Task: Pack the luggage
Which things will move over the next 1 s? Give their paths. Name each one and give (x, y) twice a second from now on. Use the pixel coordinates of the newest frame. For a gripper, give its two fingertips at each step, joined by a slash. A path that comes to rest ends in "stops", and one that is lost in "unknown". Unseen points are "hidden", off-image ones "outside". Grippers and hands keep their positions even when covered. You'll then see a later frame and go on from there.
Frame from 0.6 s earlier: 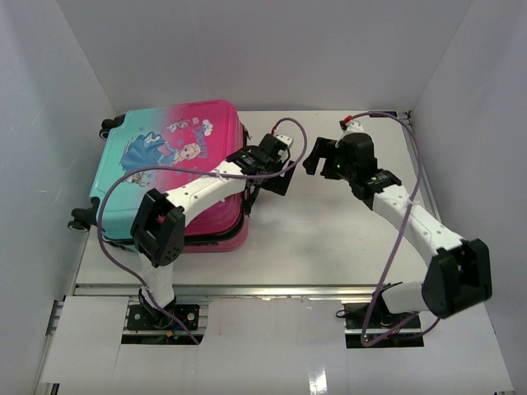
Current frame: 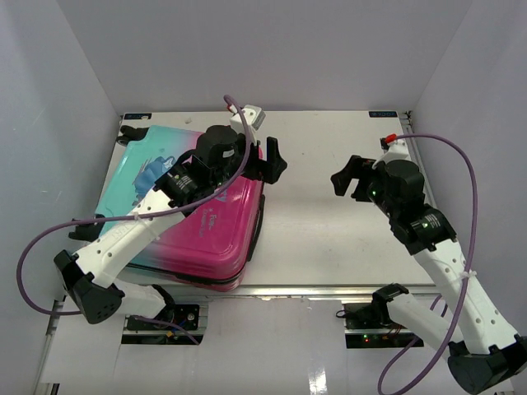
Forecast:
robot's left gripper: (260, 154)/(286, 164) (270, 157)/(296, 167) (216, 192)/(241, 206)
robot's right gripper: (333, 176)/(358, 178) (332, 191)/(357, 191) (328, 197)/(353, 193)

